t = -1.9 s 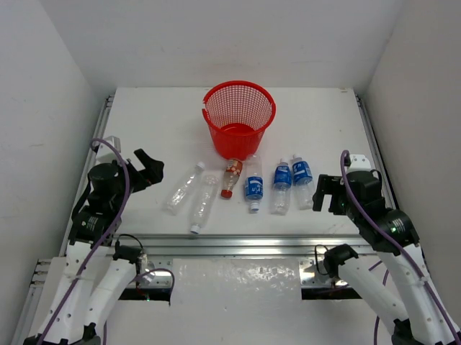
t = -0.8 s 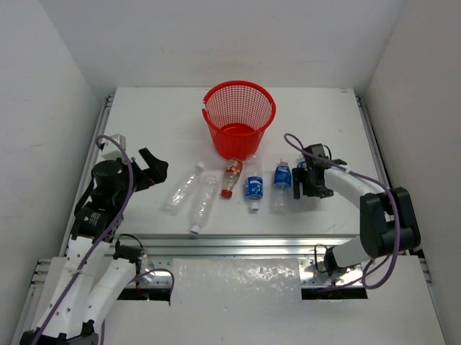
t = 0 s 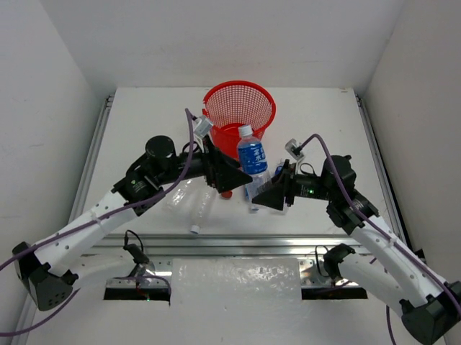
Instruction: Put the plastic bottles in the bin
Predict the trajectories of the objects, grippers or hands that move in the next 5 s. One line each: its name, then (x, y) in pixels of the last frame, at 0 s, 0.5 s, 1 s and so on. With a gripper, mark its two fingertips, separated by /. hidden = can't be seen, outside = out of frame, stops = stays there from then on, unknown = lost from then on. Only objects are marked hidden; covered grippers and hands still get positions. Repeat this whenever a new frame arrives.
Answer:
blue-label plastic bottle: (254, 164) (245, 140) (227, 83) (239, 117) (240, 119) (240, 119) (240, 119) (241, 120) (243, 126) stops
blue-label plastic bottle: (281, 187) (281, 187) (281, 187) (281, 187) (283, 173) (268, 176) (263, 142) (237, 108) (228, 116) (228, 122) (228, 122)
robot's left gripper: (241, 165)/(252, 177) (248, 135)/(258, 138) (216, 60)/(242, 54) (191, 83)/(220, 78) (222, 150)/(243, 155) (258, 168)/(273, 181) (261, 132)/(272, 136) (225, 70)/(238, 69) (218, 84)/(242, 82) (216, 101)/(241, 99) (155, 152)/(180, 145)
robot's right gripper: (253, 198)/(256, 191) (248, 198)/(258, 184) (283, 181)/(309, 181) (275, 189)/(292, 191) (280, 191)/(291, 191) (262, 195)/(266, 187) (268, 185)/(285, 177) (296, 187)/(319, 190) (291, 193)/(314, 196) (283, 196)/(305, 197) (254, 197)/(276, 195)

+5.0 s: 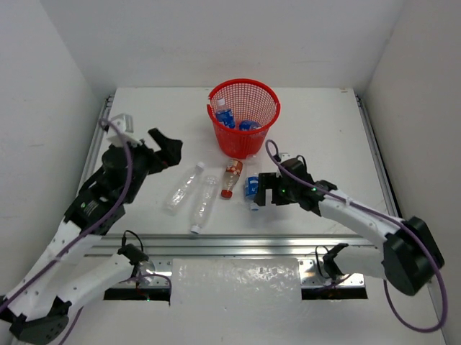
blue-label plastic bottle: (254, 183) (262, 188) (253, 191) (248, 195) (233, 107) (235, 106) (239, 128) (239, 133) stops
small red-capped bottle: (231, 178) (231, 178) (231, 178) (231, 178) (231, 178) (231, 178) (231, 178) (231, 178) (233, 178) (247, 182) (246, 194)
robot's left gripper: (157, 149)/(183, 142) (156, 170)/(182, 165) (213, 182)/(231, 185) (253, 185)/(257, 188) (221, 78)/(236, 76) (226, 94)/(238, 94) (228, 101)/(253, 99) (151, 141)/(177, 138) (157, 174)/(183, 171) (165, 173)/(190, 173) (216, 190)/(230, 193)
robot's right gripper: (255, 198)/(277, 196) (253, 188)/(261, 187) (257, 200)/(262, 198) (249, 218)/(251, 209) (277, 196)/(299, 193) (286, 200)/(309, 199) (273, 205)/(296, 203) (234, 190)/(256, 191) (224, 176)/(244, 179) (245, 184)/(256, 184) (244, 202)/(251, 194)

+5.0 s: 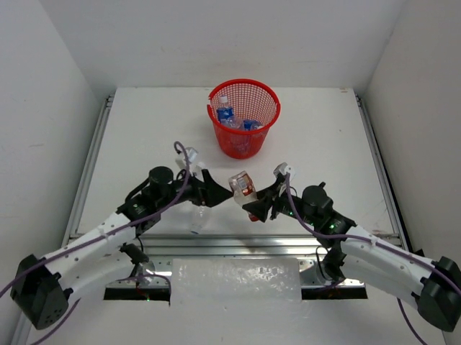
small red-capped bottle: (246, 194) (246, 191) (238, 87) (242, 88) (248, 110) stops
clear plastic bottle: (204, 203) (204, 203) (204, 203) (204, 203) (204, 203) (209, 204) (226, 204) (239, 197) (247, 172) (248, 90) (245, 106)
robot's left gripper: (219, 191)/(233, 194) (247, 179)/(253, 182) (228, 49)/(242, 45) (234, 83)/(257, 80) (151, 116)/(179, 107) (130, 175)/(157, 166) (147, 172)/(173, 167) (235, 200)/(246, 208) (253, 167)/(261, 171) (240, 65)/(253, 64) (240, 96)/(264, 97)
robot's right gripper: (244, 204)/(250, 195) (242, 212)/(253, 193) (282, 197)/(305, 194) (290, 202)/(313, 200) (248, 209)/(270, 206) (188, 198)/(213, 198) (221, 210)/(233, 209) (233, 213)/(240, 201) (245, 209)/(262, 187) (300, 197)/(323, 193) (294, 201)/(319, 197)

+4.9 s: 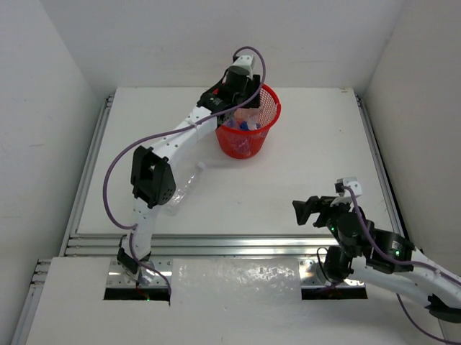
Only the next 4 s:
clear plastic bottle: (247, 106) (236, 103) (231, 101) (231, 101) (231, 101) (231, 102) (233, 102) (236, 98) (236, 98)
clear plastic bottle: (184, 188) (184, 188) (181, 187) (182, 185) (206, 133) (234, 85) (244, 103) (256, 106) (256, 106)
robot's left gripper: (246, 95)/(259, 96) (212, 80)/(240, 76) (168, 153)/(195, 151) (180, 190)/(188, 191) (206, 116)/(218, 116) (235, 81)/(247, 78) (223, 81)/(249, 73) (161, 137)/(189, 128) (131, 177)/(158, 169)
robot's right gripper: (295, 201)/(320, 197) (288, 202)/(314, 197) (273, 204)/(298, 196) (270, 207)/(293, 197) (276, 203)/(300, 195) (284, 204)/(309, 197) (285, 203)/(310, 197) (299, 200)/(327, 194) (307, 207)/(336, 200)

